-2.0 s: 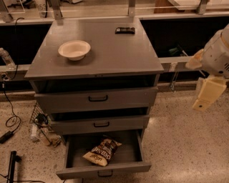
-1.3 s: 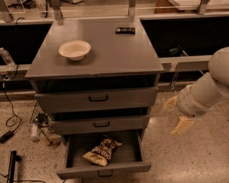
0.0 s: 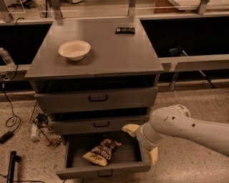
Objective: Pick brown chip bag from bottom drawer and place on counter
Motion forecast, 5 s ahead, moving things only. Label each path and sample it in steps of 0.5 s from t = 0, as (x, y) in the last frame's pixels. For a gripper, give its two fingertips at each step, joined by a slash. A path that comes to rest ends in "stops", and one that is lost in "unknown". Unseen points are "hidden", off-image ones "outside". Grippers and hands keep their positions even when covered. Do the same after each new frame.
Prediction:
robot gripper with yellow fingers: (122, 129)/(153, 164) (113, 122)/(141, 152) (104, 115)/(130, 140) (98, 118)/(125, 139) (96, 119)/(122, 139) (96, 119)/(119, 138) (96, 119)/(118, 138) (96, 119)/(120, 139) (96, 119)/(114, 136) (96, 119)/(110, 133) (96, 119)/(109, 132)

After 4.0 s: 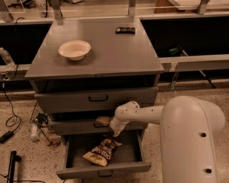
robot gripper with yellow fingers: (96, 119)/(114, 136) (96, 119)/(110, 133) (96, 119)/(109, 132) (96, 119)/(109, 133) (96, 119)/(109, 133) (96, 119)/(108, 132) (96, 119)/(108, 132) (96, 119)/(114, 135) (96, 119)/(124, 139) (96, 119)/(124, 139) (96, 119)/(121, 139)

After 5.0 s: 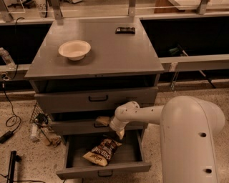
robot gripper with yellow fingers: (96, 119)/(121, 139) (96, 119)/(118, 138) (96, 119)/(120, 138) (96, 119)/(124, 139) (96, 119)/(124, 139) (96, 119)/(124, 139) (96, 119)/(124, 139) (96, 119)/(117, 137) (96, 119)/(109, 133) stops

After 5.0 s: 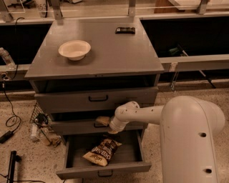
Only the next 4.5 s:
robot gripper with yellow fingers: (96, 119)/(108, 132) (96, 119)/(113, 135) (96, 119)/(118, 137) (96, 120)/(121, 139) (96, 120)/(123, 140) (96, 120)/(124, 140) (97, 120)/(124, 141) (98, 121)/(123, 142) (109, 119)/(132, 144) (119, 118)/(141, 146)

